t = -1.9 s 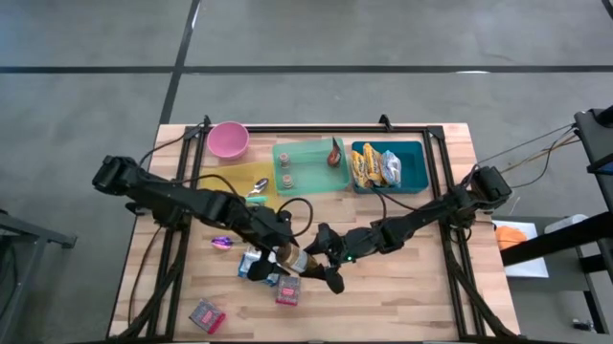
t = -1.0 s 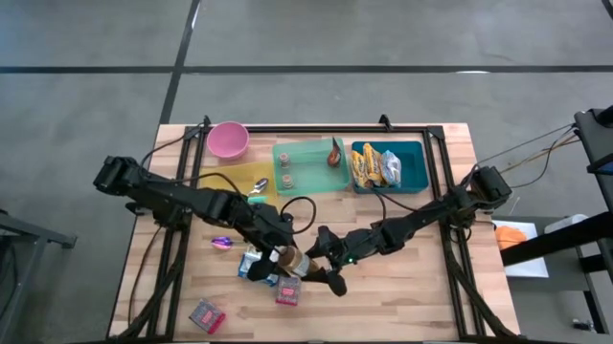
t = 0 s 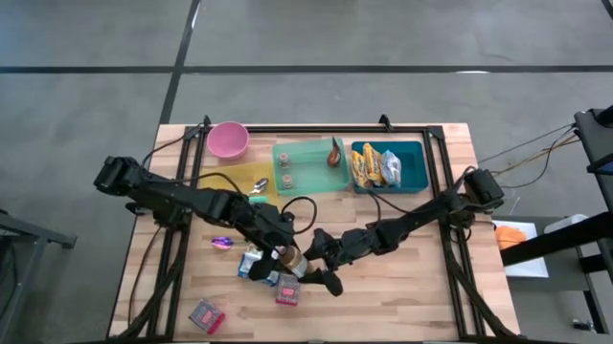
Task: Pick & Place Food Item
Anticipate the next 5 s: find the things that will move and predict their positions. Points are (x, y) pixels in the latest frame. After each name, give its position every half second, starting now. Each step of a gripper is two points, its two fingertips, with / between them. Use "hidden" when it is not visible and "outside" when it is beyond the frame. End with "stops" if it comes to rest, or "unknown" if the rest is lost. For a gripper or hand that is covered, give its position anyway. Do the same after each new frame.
brown jar with white label: (296, 262) (294, 260) (289, 261) (288, 238) (293, 205) (299, 171) hidden hidden (296, 152) stops
robot's left gripper: (299, 255)/(291, 275) (297, 257)/(288, 276) (291, 254)/(284, 273) (285, 228)/(282, 247) (290, 184)/(292, 201) (292, 157)/(298, 172) (301, 144)/(309, 157) (292, 141)/(302, 153) (292, 146)/(301, 157) stops
robot's right gripper: (299, 281)/(296, 265) (297, 280)/(295, 264) (295, 274)/(294, 253) (299, 266)/(300, 252) (303, 263)/(304, 255) (324, 255)/(325, 252) (334, 252)/(334, 252) (341, 249)/(341, 248) (338, 242)/(339, 242) stops

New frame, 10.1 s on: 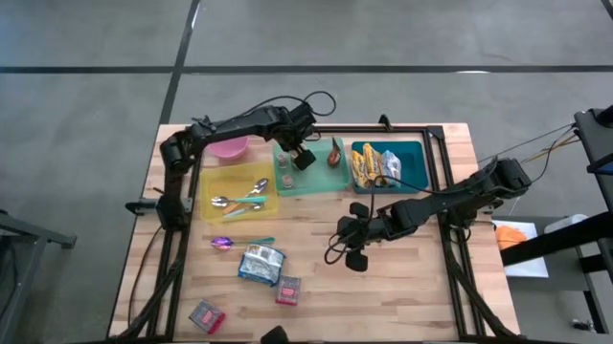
robot's left gripper: (293, 143)/(306, 160) (285, 146)/(298, 163) (271, 168)/(287, 186) (265, 186)/(284, 204) (251, 223)/(268, 244) (247, 242)/(263, 261) (247, 249)/(262, 267) (249, 253)/(263, 266) (257, 260)/(261, 264) (260, 263)/(261, 264) (261, 264)/(262, 265)

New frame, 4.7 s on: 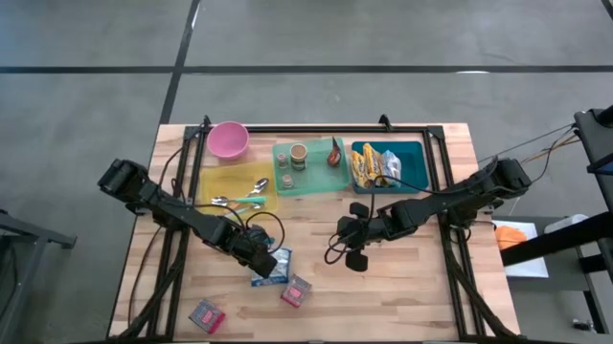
blue and white snack bag: (270, 266) (271, 264) (273, 263) (274, 262) (275, 261) (276, 259) (275, 257) (276, 259) (278, 257) (284, 254) (286, 252)
robot's left gripper: (261, 264)/(262, 265) (261, 264)/(262, 265) (261, 263)/(263, 264) (264, 260)/(265, 261) (267, 259)/(269, 260) (266, 255)/(267, 256) (266, 252)/(267, 253) (268, 252)/(269, 253) (270, 250)/(270, 250) (277, 247)/(277, 247) (280, 244)/(280, 244)
robot's right gripper: (338, 242)/(338, 241) (338, 242)/(338, 241) (338, 242)/(338, 241) (338, 242)/(338, 241) (338, 242)/(338, 241) (328, 243)/(328, 243) (319, 244)/(319, 243) (316, 257)/(315, 251) (312, 263)/(309, 246) (310, 259)/(308, 244) (301, 254)/(299, 243)

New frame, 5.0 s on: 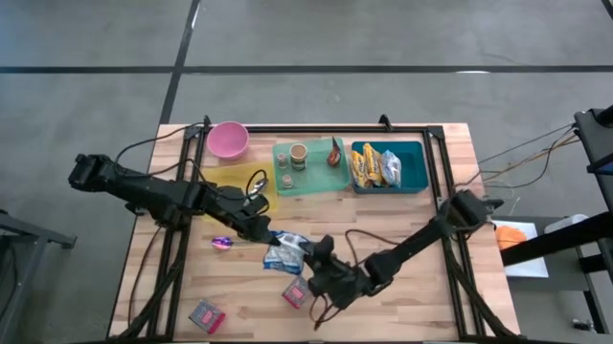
blue and white snack bag: (286, 252) (286, 255) (285, 256) (287, 253) (308, 228) (351, 181) (381, 152) (391, 153) (399, 158) (404, 166) (406, 169)
robot's left gripper: (280, 244)/(280, 244) (280, 245)/(280, 245) (279, 246)/(279, 246) (276, 243)/(276, 244) (268, 236)/(265, 241) stops
robot's right gripper: (301, 254)/(299, 243) (296, 242)/(296, 236) (297, 244)/(297, 243) (298, 244)/(299, 243) (311, 228)/(312, 226) (357, 190)/(358, 188) (402, 159)/(404, 158) (415, 167)/(417, 166) (408, 176)/(410, 175) (399, 179)/(406, 176) (406, 183)/(419, 176)

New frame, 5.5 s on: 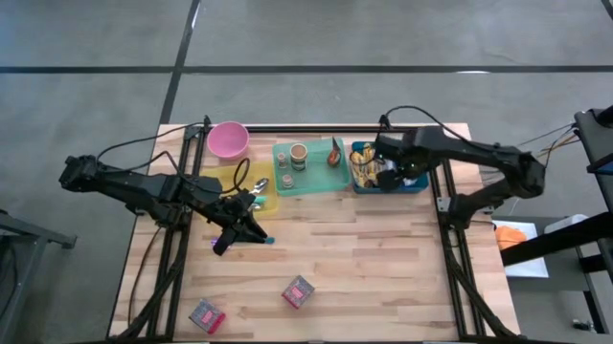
robot's left gripper: (267, 237)/(265, 242) (267, 237)/(265, 242) (272, 227)/(270, 232) (269, 231)/(268, 236) (276, 231)/(276, 236) (260, 233)/(262, 238) (253, 233)/(255, 238) (251, 237)/(253, 245) (244, 237)/(245, 250) (245, 235)/(245, 247) (244, 243)/(244, 244)
robot's right gripper: (397, 183)/(411, 176) (348, 223)/(352, 209) (346, 235)/(349, 220) (346, 237)/(350, 223) (341, 238)/(344, 224) (336, 245)/(337, 230) (336, 245)/(332, 229) (357, 250)/(350, 235) (358, 258)/(351, 243) stops

